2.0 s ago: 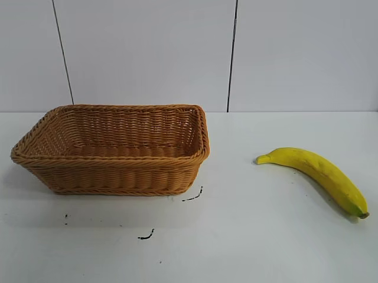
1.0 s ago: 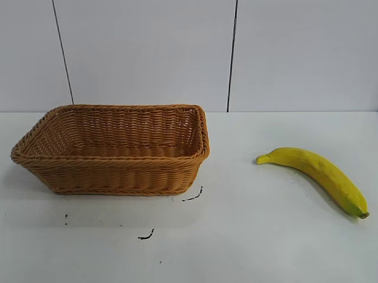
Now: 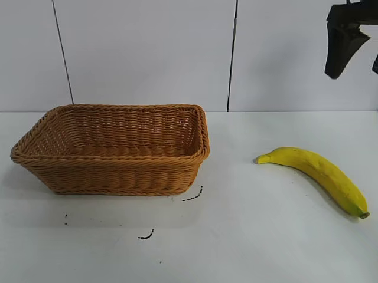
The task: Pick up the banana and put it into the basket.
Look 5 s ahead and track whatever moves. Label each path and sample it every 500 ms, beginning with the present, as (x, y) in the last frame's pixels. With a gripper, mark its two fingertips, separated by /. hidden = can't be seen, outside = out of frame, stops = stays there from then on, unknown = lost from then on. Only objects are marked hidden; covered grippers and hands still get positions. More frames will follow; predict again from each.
yellow banana: (320, 175) (320, 175) (320, 175) (320, 175) (320, 175) (320, 175) (320, 132) (320, 88) (298, 48) (201, 41) (126, 70)
robot's right gripper: (339, 71)/(371, 70) (327, 84)/(353, 79) (321, 104)/(347, 98) (306, 150)/(331, 145) (299, 163)/(324, 158) (301, 172)/(324, 168) (314, 166)/(327, 162) (310, 65)/(324, 63) (286, 47)/(299, 44) (189, 40)/(199, 32) (113, 73)/(120, 61)

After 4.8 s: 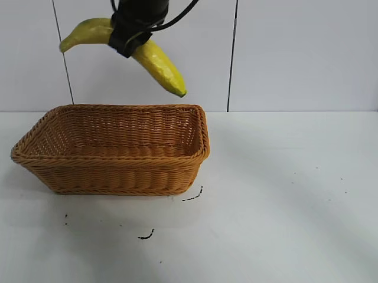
yellow banana: (129, 50) (119, 110) (114, 120) (110, 145) (109, 150) stops
robot's right gripper: (122, 52)/(130, 41) (114, 111)/(120, 99) (109, 120)/(117, 107) (103, 95)/(128, 78) (160, 50)/(189, 45) (253, 43)/(280, 40) (291, 51)/(319, 49) (326, 42)/(360, 42) outside outside outside

